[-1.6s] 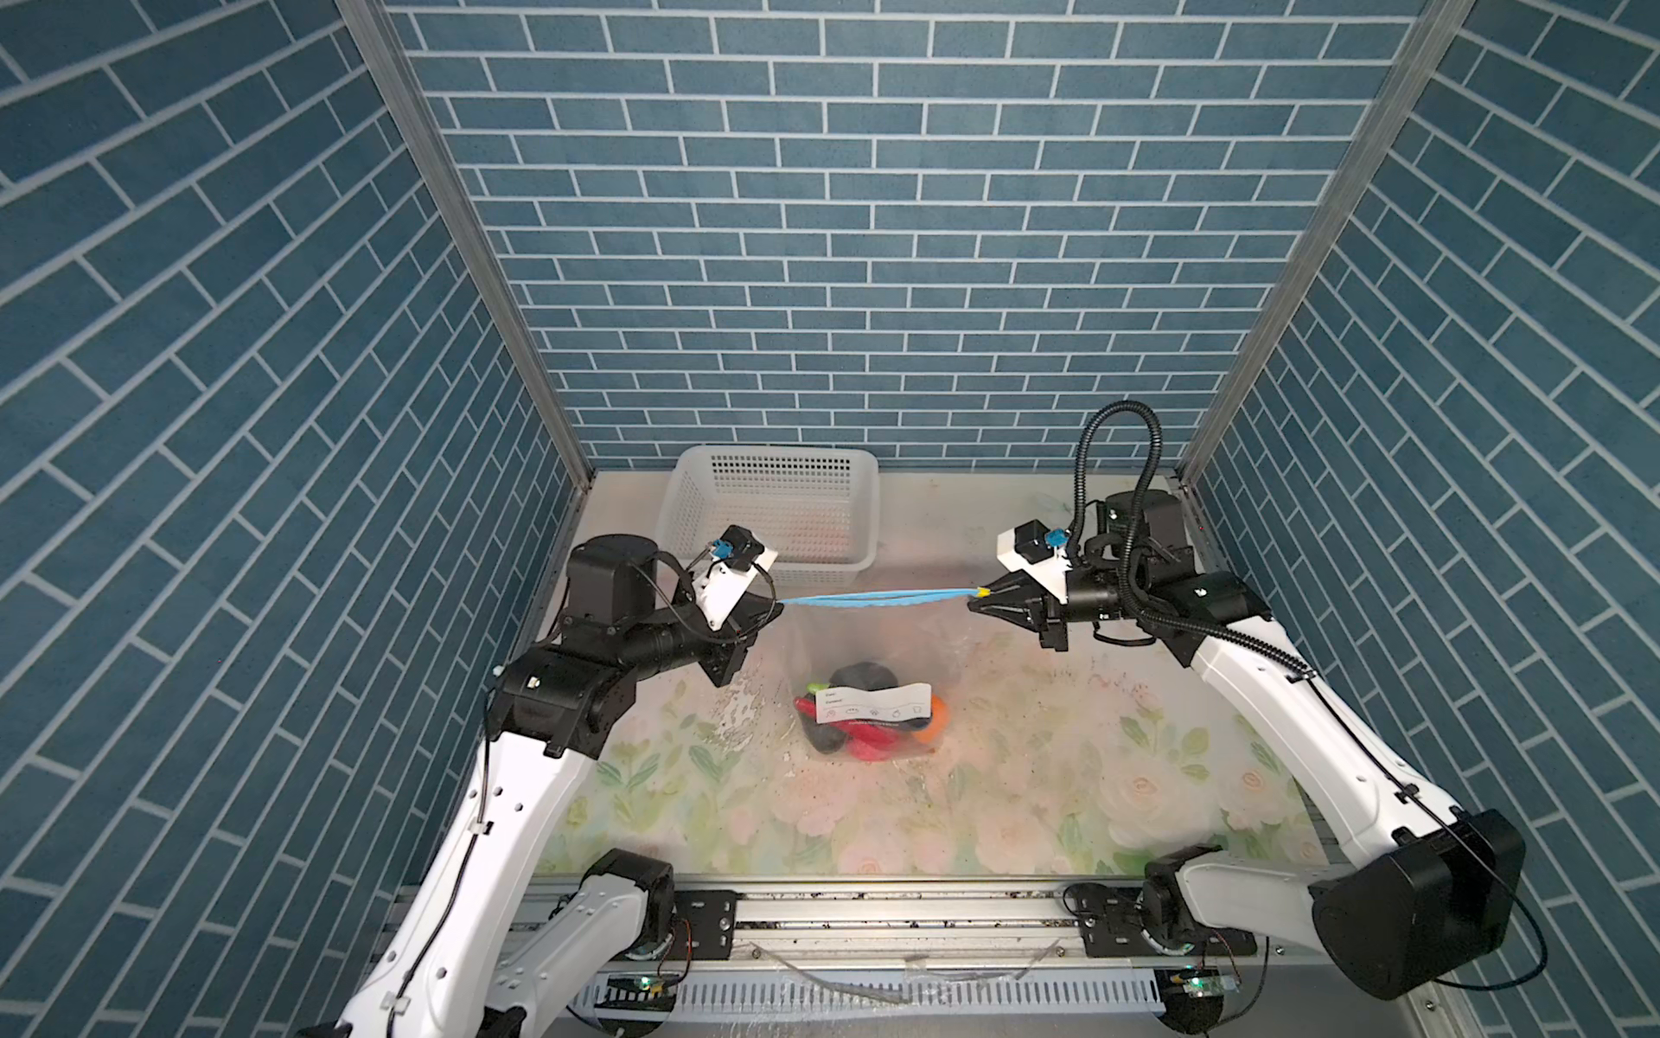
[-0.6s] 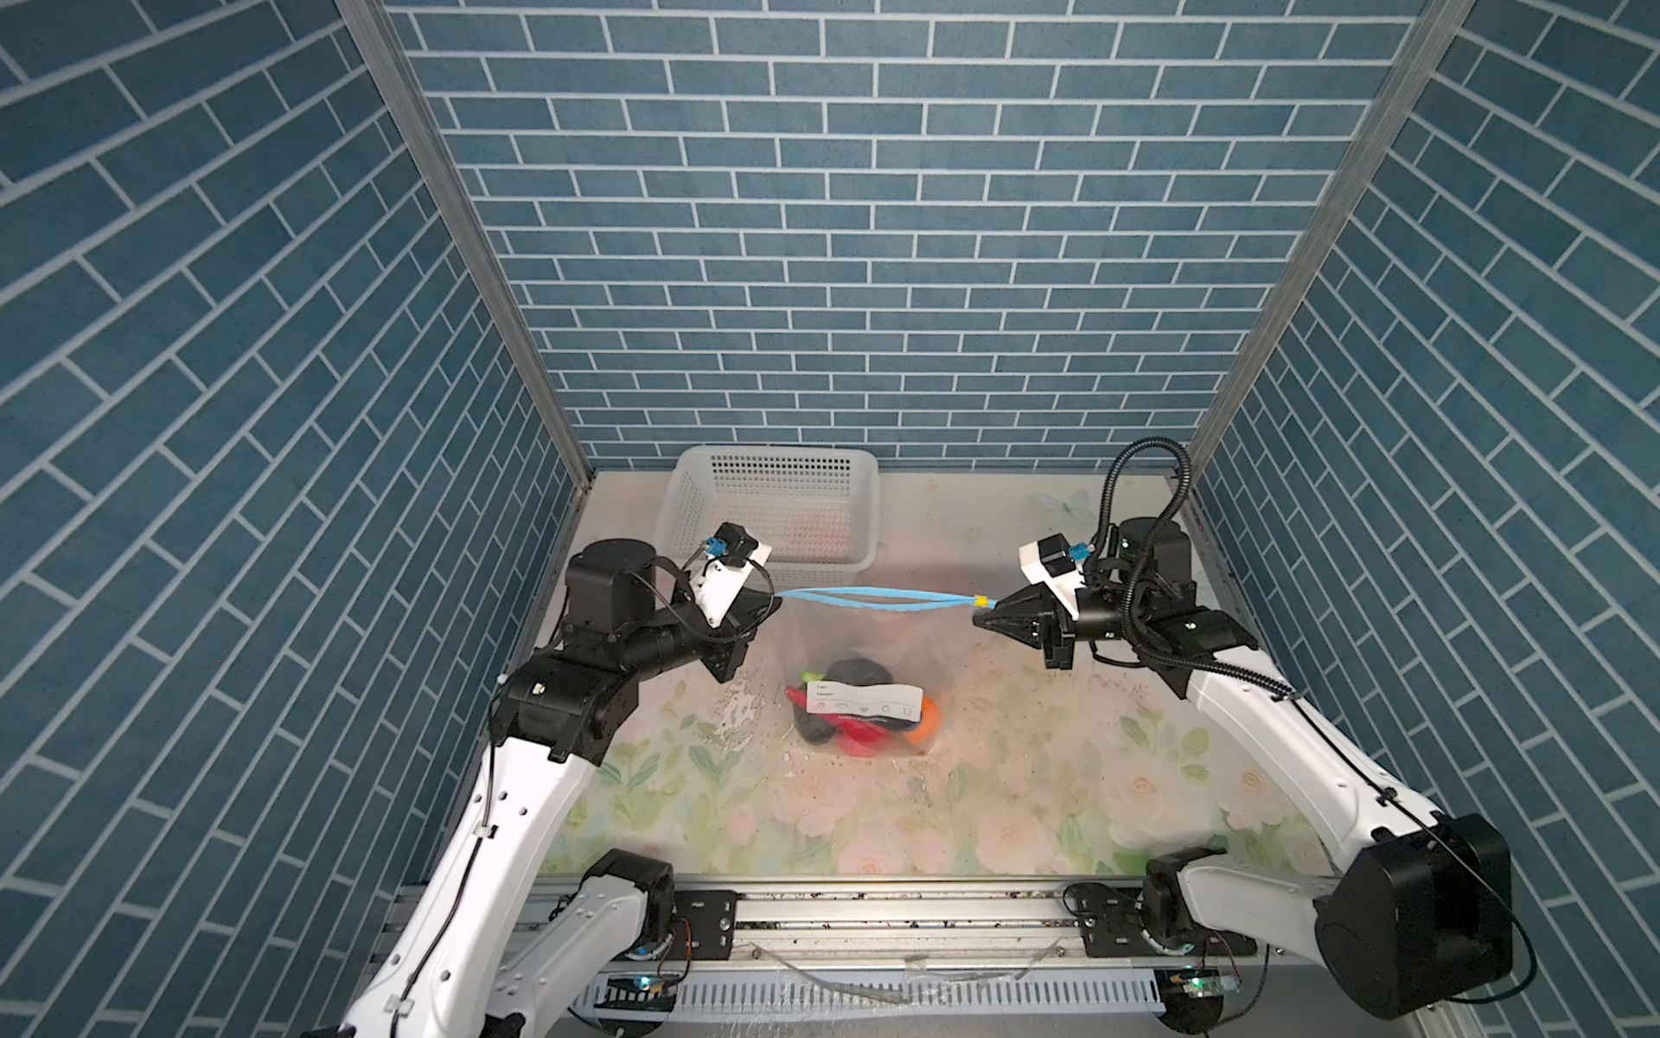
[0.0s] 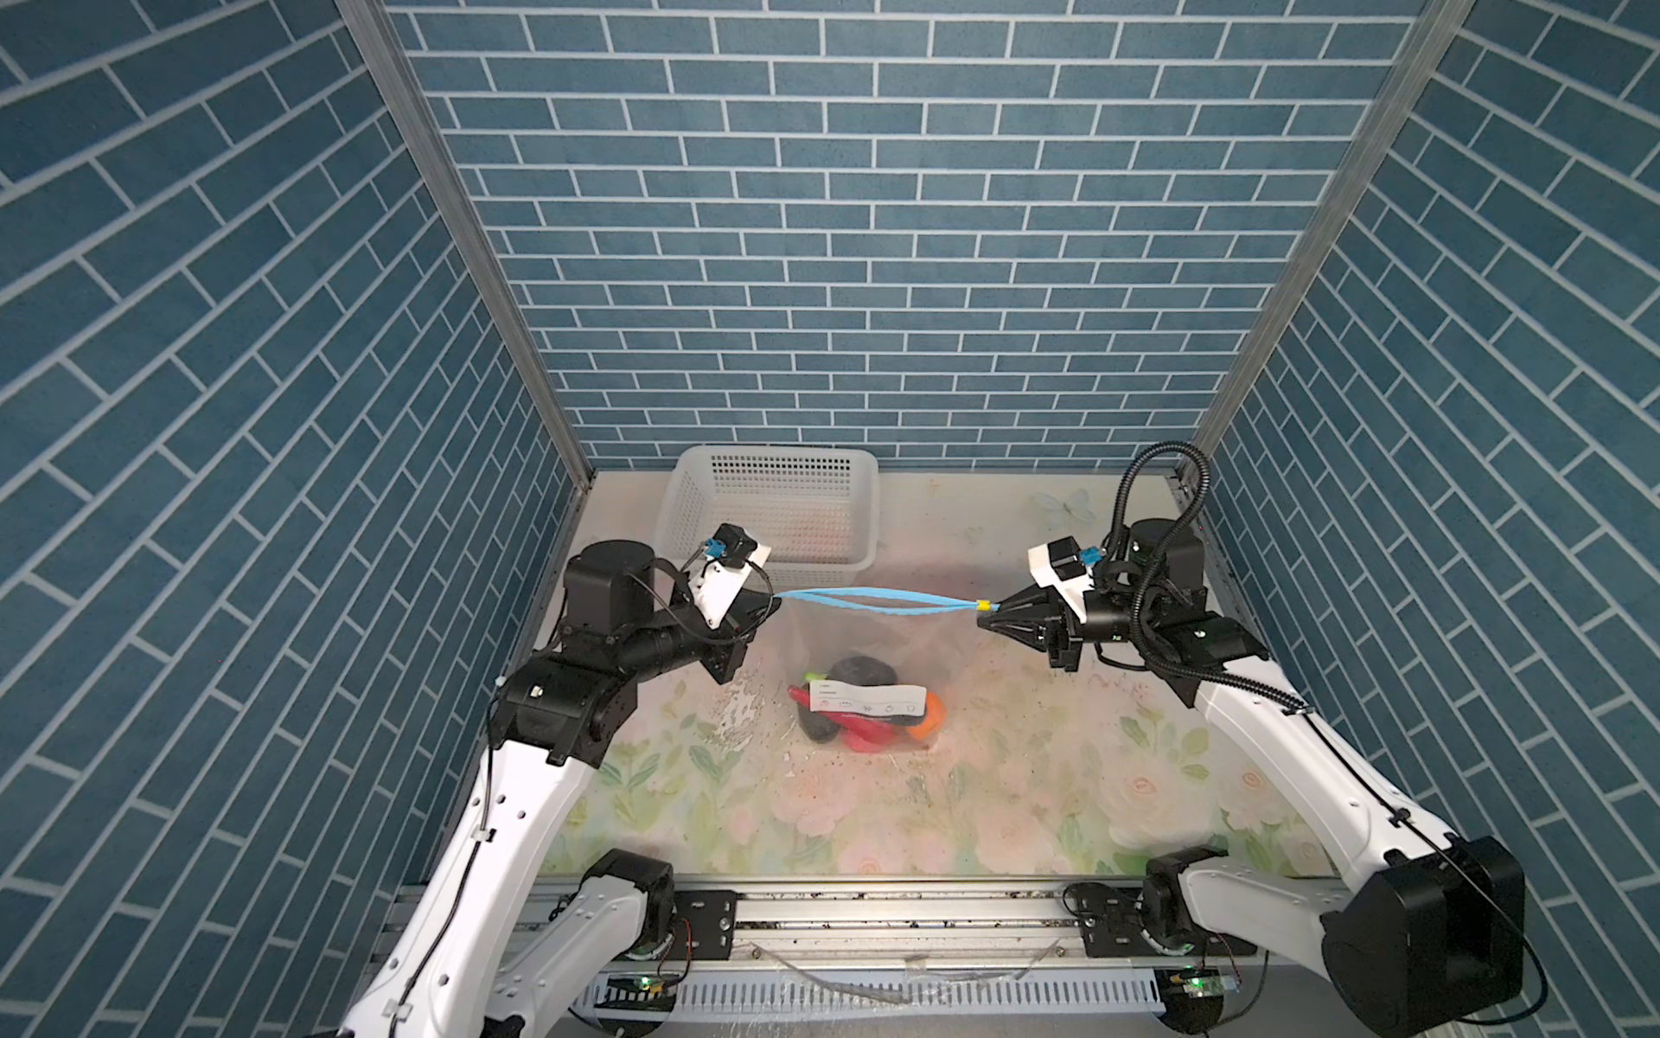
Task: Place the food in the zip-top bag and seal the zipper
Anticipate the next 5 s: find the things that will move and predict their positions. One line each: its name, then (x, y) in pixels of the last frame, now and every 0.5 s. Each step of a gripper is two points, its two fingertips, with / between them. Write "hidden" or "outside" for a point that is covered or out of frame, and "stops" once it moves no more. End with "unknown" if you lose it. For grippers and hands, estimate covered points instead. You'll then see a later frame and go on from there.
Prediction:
robot's left gripper: (779, 601)/(780, 602) (779, 601)/(780, 602) (779, 602)/(780, 603) (779, 602)/(780, 603) (770, 611)/(771, 612) (763, 615)/(764, 616) (750, 570)/(777, 596) (888, 548)/(904, 591) (965, 554)/(975, 597) (984, 565)/(992, 591) (982, 572)/(988, 593)

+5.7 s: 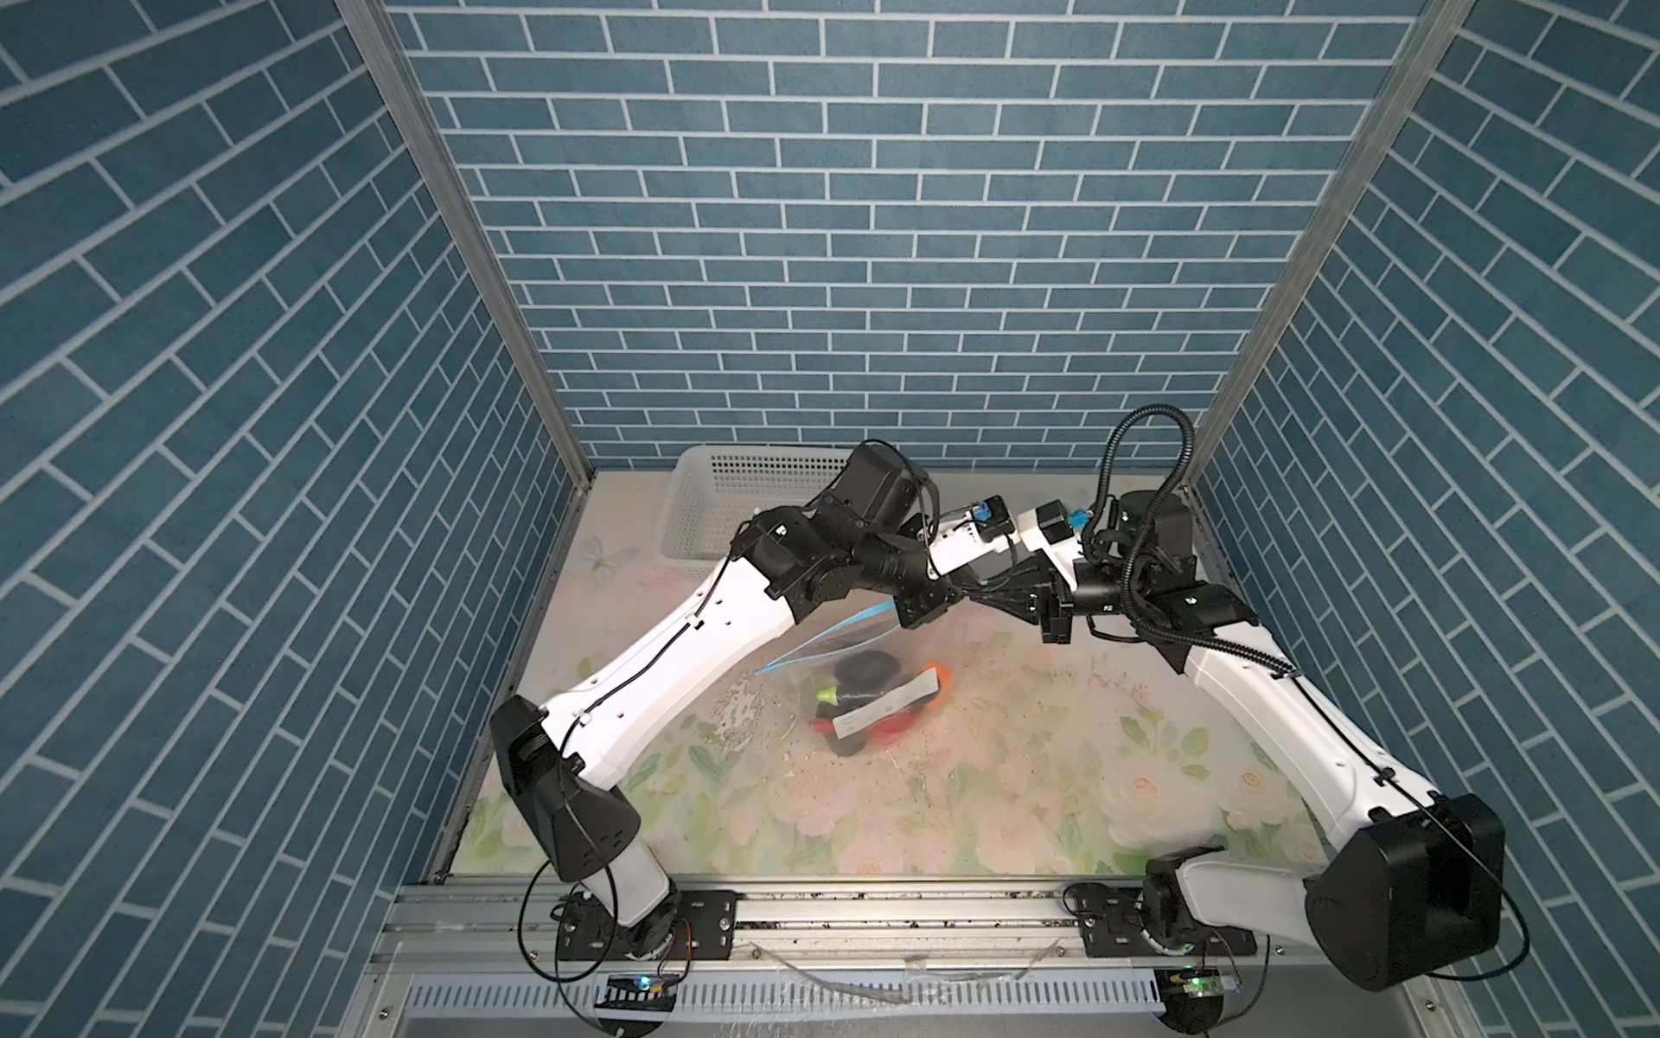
robot's left gripper: (977, 583)/(979, 590) (971, 586)/(973, 593) (962, 591)/(964, 598) (954, 592)/(956, 599) (950, 594)/(952, 600) (950, 595)/(952, 602) (950, 594)/(952, 600) (951, 588)/(954, 595) (950, 586)/(952, 594) stops

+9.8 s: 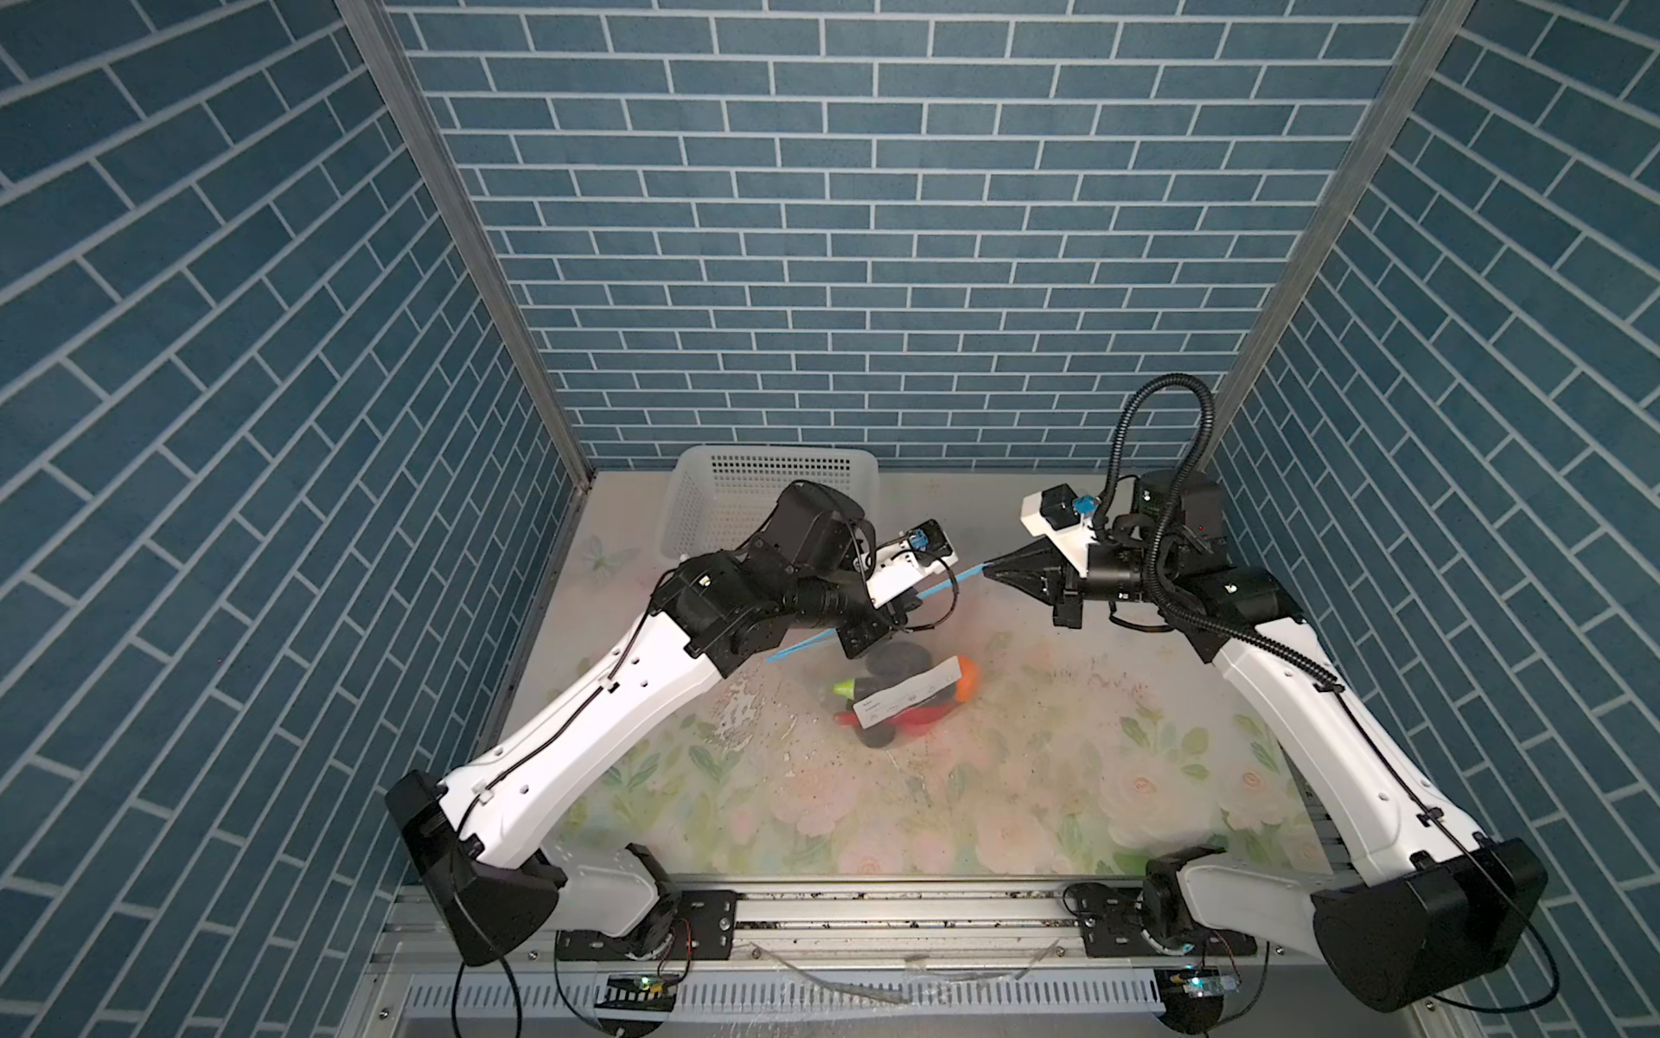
robot's left gripper: (913, 598)/(916, 604) (899, 605)/(902, 611) (884, 613)/(887, 619) (871, 623)/(874, 629) (861, 628)/(864, 633) (848, 636)/(851, 642) (835, 645)/(838, 651) (820, 657)/(823, 663) (808, 663)/(812, 669) stops

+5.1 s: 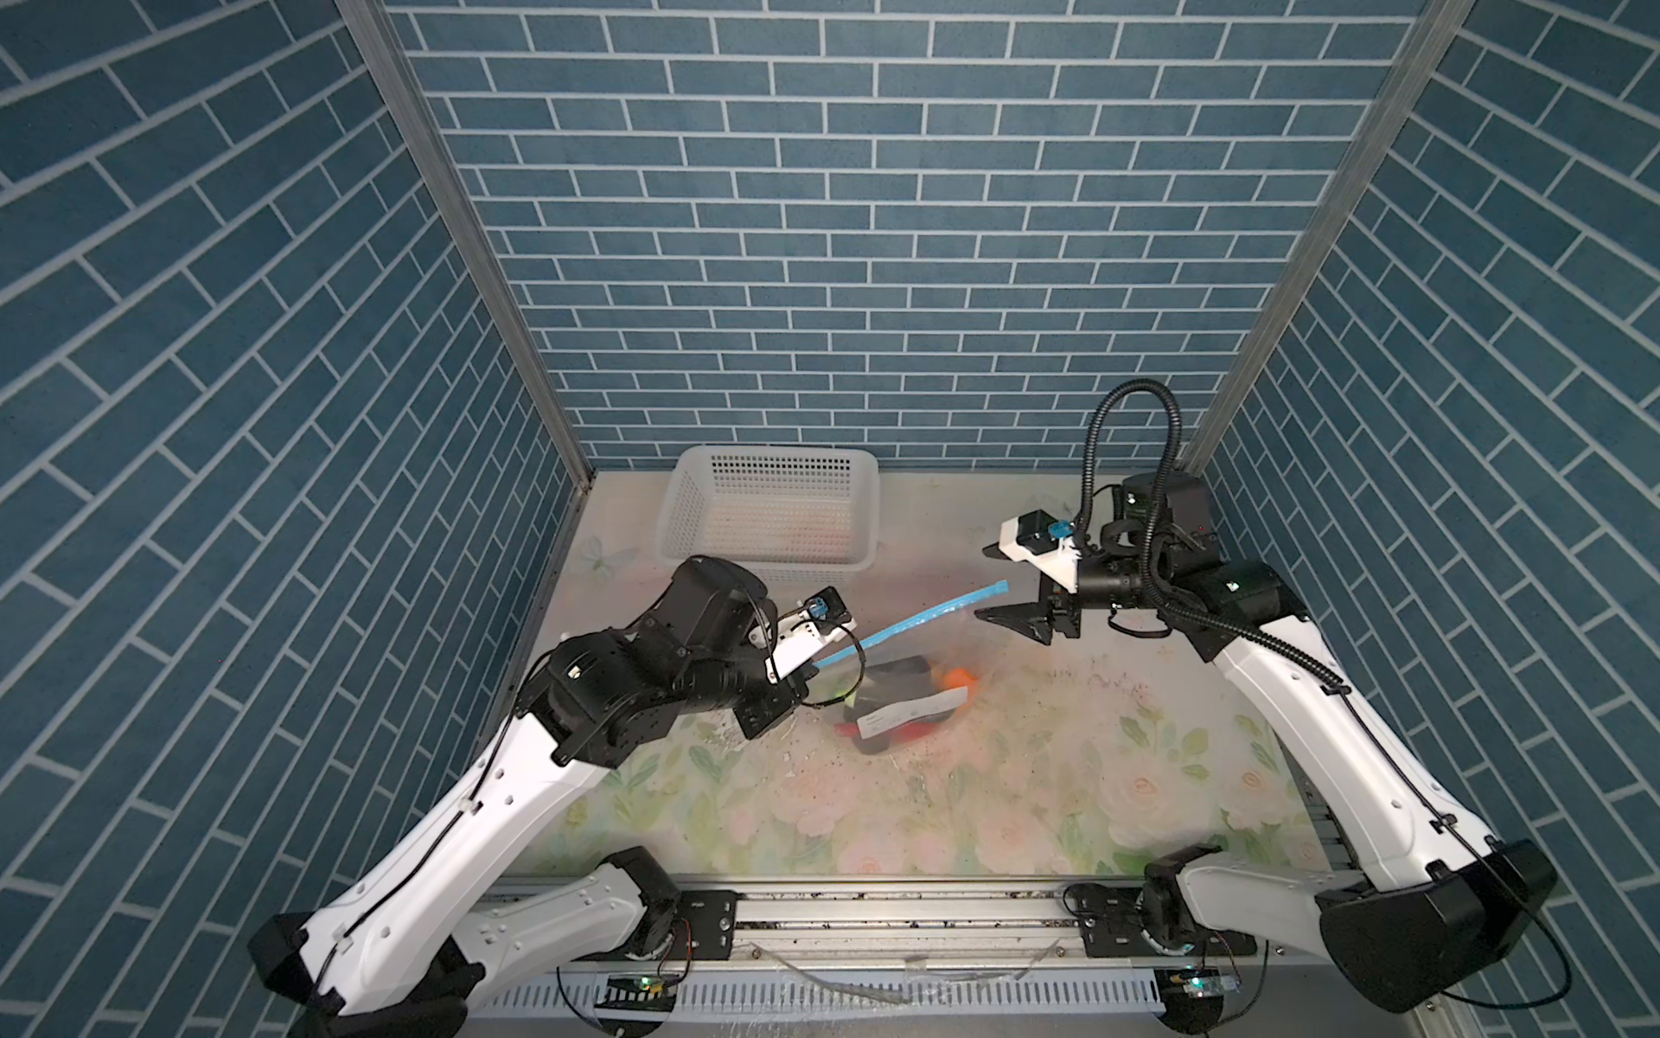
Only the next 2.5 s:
clear zip-top bag with blue zipper and toy food: (903, 675) (905, 667) (902, 667) (870, 669) (891, 654) (934, 652)
robot's left gripper: (813, 667)/(815, 673) (830, 652)/(833, 658) (830, 634)/(838, 651) (784, 551)/(818, 590) (745, 589)/(794, 628) (658, 674)/(725, 690)
robot's right gripper: (976, 614)/(984, 555) (916, 627)/(911, 577) (917, 616)/(917, 612) (854, 604)/(855, 601) (964, 577)/(967, 578) (1056, 626)/(1109, 629)

